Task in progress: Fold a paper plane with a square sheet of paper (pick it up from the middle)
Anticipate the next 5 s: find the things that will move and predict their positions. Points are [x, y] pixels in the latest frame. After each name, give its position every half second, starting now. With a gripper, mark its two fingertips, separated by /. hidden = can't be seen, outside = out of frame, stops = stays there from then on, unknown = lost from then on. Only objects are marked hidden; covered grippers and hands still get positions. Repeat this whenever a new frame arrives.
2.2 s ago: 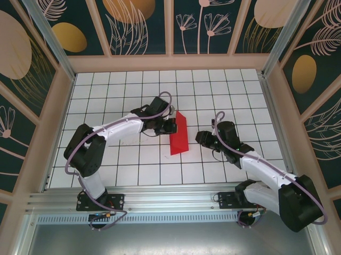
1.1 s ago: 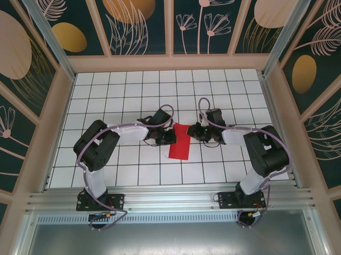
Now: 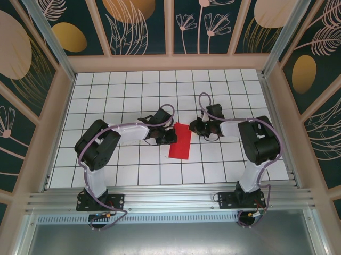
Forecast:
robot's left gripper: [175, 142]/[175, 141] [174, 142]/[175, 142] [175, 142]/[175, 142] [174, 140]/[175, 140] [175, 138]/[176, 138] [175, 138]/[176, 138] [175, 139]/[176, 139] [175, 139]/[176, 138] [168, 135]/[178, 132] [150, 134]/[161, 129] [154, 139]/[158, 137]
robot's right gripper: [189, 128]/[191, 130] [188, 123]/[190, 124] [189, 124]/[191, 126] [193, 116]/[199, 118] [179, 150]/[186, 146] [168, 153]/[176, 147] [172, 152]/[179, 147] [177, 149]/[177, 149] [178, 146]/[178, 145] [178, 145]/[179, 145] [172, 146]/[172, 146]

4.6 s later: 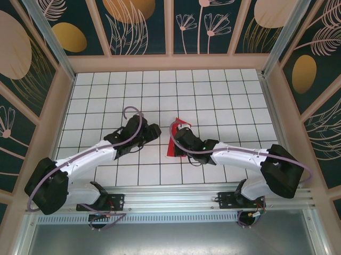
robot's left gripper: [149, 134]/[158, 130] [157, 140]/[160, 138] [166, 147]/[168, 146] [169, 149]/[170, 149] [170, 152]/[171, 151] stops
robot's right gripper: [177, 144]/[177, 144] [172, 147]/[172, 147] [176, 150]/[176, 150] [175, 149]/[175, 149] [175, 148]/[175, 148] [179, 147]/[179, 147] [184, 148]/[184, 148] stops

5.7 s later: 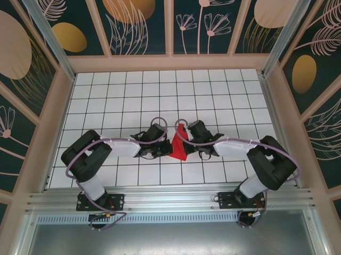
robot's left gripper: [171, 151]/[172, 151] [171, 151]/[172, 151] [171, 151]/[172, 151] [171, 151]/[172, 151] [170, 151]/[173, 150] [175, 139]/[177, 138] [179, 140]/[180, 139] [179, 141]/[180, 140] [177, 143]/[178, 142] [178, 139]/[180, 138] [176, 138]/[178, 137]

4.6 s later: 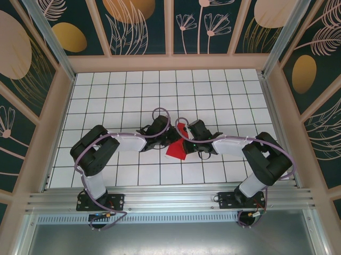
robot's right gripper: [185, 146]/[185, 146] [185, 146]/[185, 146] [185, 146]/[185, 146] [185, 146]/[185, 146] [185, 146]/[185, 146] [180, 140]/[182, 140] [176, 143]/[177, 143] [180, 144]/[180, 144] [179, 149]/[179, 149] [178, 149]/[178, 149] [180, 150]/[180, 150]

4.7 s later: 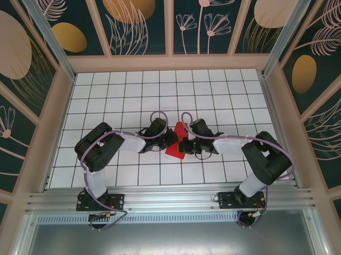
robot's right gripper: [179, 149]/[179, 149] [181, 150]/[181, 150] [180, 151]/[180, 151] [180, 152]/[180, 152] [181, 153]/[181, 153] [182, 157]/[182, 157] [183, 160]/[184, 160] [187, 163]/[187, 163] [180, 154]/[180, 154] stops

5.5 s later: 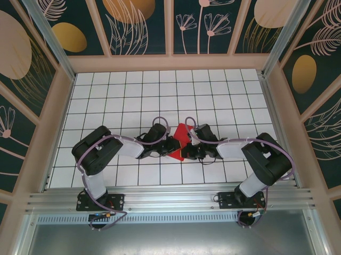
robot's left gripper: [179, 148]/[181, 147] [179, 143]/[181, 142] [177, 140]/[180, 138] [173, 134]/[177, 132] [176, 131]/[178, 130] [181, 139]/[183, 138] stops
robot's right gripper: [181, 155]/[181, 155] [182, 155]/[182, 155] [182, 156]/[182, 156] [183, 156]/[183, 156] [183, 156]/[184, 156] [183, 156]/[184, 156] [180, 147]/[180, 147] [181, 151]/[181, 151] [183, 157]/[183, 157] [186, 161]/[186, 161] [190, 159]/[190, 159]

